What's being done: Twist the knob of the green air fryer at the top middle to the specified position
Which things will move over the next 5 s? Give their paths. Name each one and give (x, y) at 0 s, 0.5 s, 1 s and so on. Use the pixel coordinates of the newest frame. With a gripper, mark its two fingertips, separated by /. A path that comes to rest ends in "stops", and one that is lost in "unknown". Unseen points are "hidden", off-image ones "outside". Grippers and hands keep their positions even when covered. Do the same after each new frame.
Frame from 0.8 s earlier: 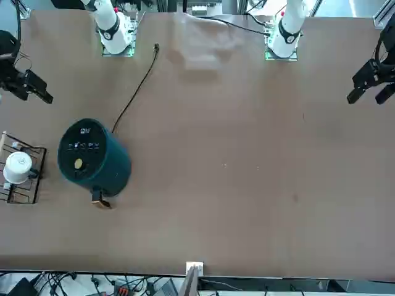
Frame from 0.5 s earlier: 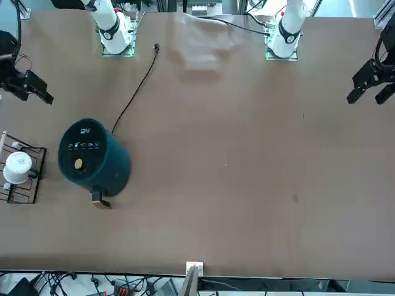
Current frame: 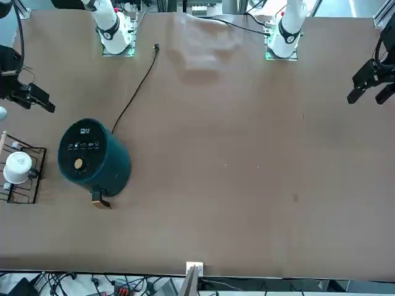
left gripper: (55, 108)/(52, 112) (56, 110)/(54, 115) (73, 137)/(70, 142) (82, 160)/(78, 165) (86, 160)/(81, 168) (85, 159)/(80, 168) (84, 159)/(79, 168) (82, 159)/(79, 167) stops

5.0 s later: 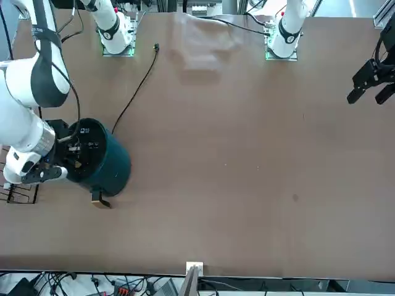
left gripper: (80, 160)/(78, 166) (76, 160)/(79, 166) (74, 160)/(80, 164) (74, 161)/(80, 163) (73, 161)/(81, 162) (73, 153)/(78, 155) (73, 142)/(74, 145) (74, 130)/(70, 136) (67, 122)/(62, 128) (57, 116)/(53, 121) (49, 110)/(47, 115)

